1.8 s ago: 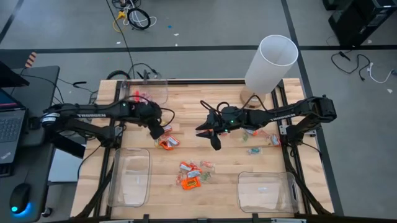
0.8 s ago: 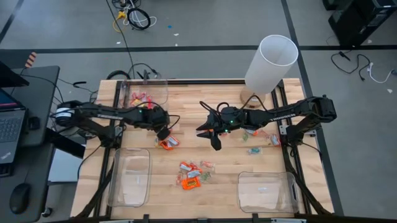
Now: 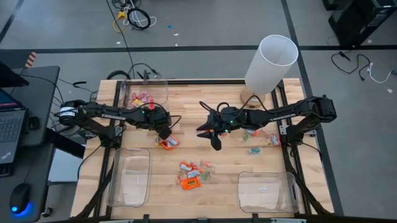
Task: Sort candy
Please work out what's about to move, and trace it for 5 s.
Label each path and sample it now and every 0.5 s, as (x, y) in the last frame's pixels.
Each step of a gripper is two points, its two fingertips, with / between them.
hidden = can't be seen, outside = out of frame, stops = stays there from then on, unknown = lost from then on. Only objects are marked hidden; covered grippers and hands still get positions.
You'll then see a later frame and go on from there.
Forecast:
robot's left gripper: (159, 122)/(162, 125) (161, 121)/(164, 124) (161, 121)/(164, 124) (161, 121)/(164, 124) (161, 121)/(164, 124) (161, 123)/(164, 125) (161, 123)/(164, 125) (162, 123)/(165, 126) (163, 123)/(165, 125) (166, 122)/(167, 123) (170, 119)/(171, 120)
robot's right gripper: (197, 136)/(197, 131) (208, 146)/(209, 141) (215, 148)/(215, 144) (215, 148)/(215, 144) (214, 148)/(215, 144) (214, 148)/(215, 144) (214, 148)/(215, 144) (214, 148)/(215, 144) (214, 148)/(215, 144) (212, 147)/(213, 142) (205, 147)/(204, 141)

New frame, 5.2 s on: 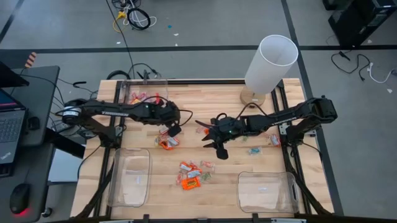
pink wrapped candy roll: (160, 126) (146, 120) hidden hidden (137, 109) (139, 109) (141, 109) stops
robot's left gripper: (173, 116)/(174, 117) (162, 107)/(162, 109) (141, 100)/(142, 101) (134, 98)/(135, 98) (141, 93)/(141, 93) (150, 96)/(150, 97) (149, 96)/(149, 97) (150, 100)/(151, 100) stops
robot's right gripper: (204, 148)/(203, 142) (202, 150)/(201, 144) (199, 130)/(200, 124) (202, 118)/(204, 113) (202, 118)/(204, 113) (202, 118)/(204, 113) (203, 118)/(205, 113) (203, 118)/(205, 113) (203, 119)/(205, 113) (203, 119)/(205, 114) (201, 125)/(203, 119)

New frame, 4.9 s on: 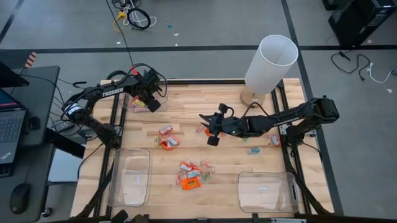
robot's left gripper: (148, 99)/(150, 101) (154, 89)/(156, 91) (163, 106)/(164, 109) (162, 126)/(163, 130) (158, 128)/(159, 131) (152, 132)/(154, 134) (157, 137)/(159, 139) (154, 137)/(156, 140) (156, 136)/(158, 138) stops
robot's right gripper: (201, 124)/(203, 118) (198, 136)/(199, 130) (209, 158)/(208, 152) (225, 160)/(225, 154) (225, 156)/(225, 151) (225, 157)/(225, 151) (225, 156)/(224, 150) (217, 149)/(217, 144) (214, 146)/(214, 141) stops

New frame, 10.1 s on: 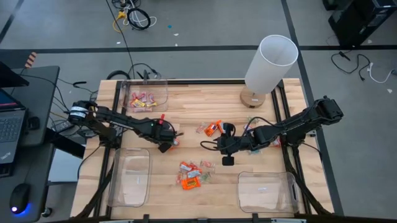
small yellowish wrapped candy: hidden hidden hidden (165, 96) (167, 94) (167, 94) hidden (144, 99) stops
robot's left gripper: (158, 135)/(158, 135) (159, 126)/(159, 126) (161, 108)/(161, 108) (162, 93)/(162, 93) (169, 91)/(169, 91) (169, 88)/(169, 88) (157, 82)/(157, 82) (150, 89)/(150, 89) (149, 95)/(149, 95) stops

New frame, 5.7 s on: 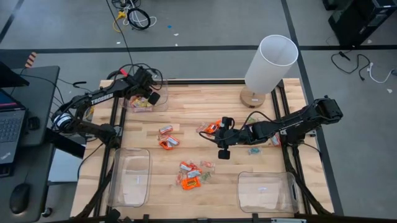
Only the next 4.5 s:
robot's left gripper: (148, 90)/(150, 91) (153, 86)/(155, 88) (161, 96)/(163, 98) (166, 113)/(167, 115) (165, 129)/(165, 132) (164, 135)/(164, 138) (159, 132)/(160, 135) (159, 131)/(159, 134) stops
robot's right gripper: (211, 140)/(211, 135) (210, 138)/(211, 133) (210, 134)/(211, 129) (210, 133)/(211, 128) (209, 136)/(210, 131) (205, 139)/(206, 133) (204, 139)/(205, 134) (214, 146)/(214, 141) (224, 145)/(225, 140) (225, 144)/(226, 138)

